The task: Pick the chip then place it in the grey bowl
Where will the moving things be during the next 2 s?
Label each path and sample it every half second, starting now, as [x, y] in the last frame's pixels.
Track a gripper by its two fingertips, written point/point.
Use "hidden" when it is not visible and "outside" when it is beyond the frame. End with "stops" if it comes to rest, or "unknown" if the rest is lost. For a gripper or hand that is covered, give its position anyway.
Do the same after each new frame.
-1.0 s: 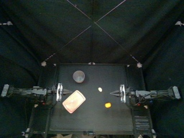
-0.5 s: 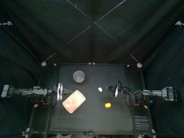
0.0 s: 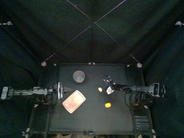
right gripper: [105, 88]/[105, 89] [101, 88]/[103, 90] [99, 88]/[102, 90] stops

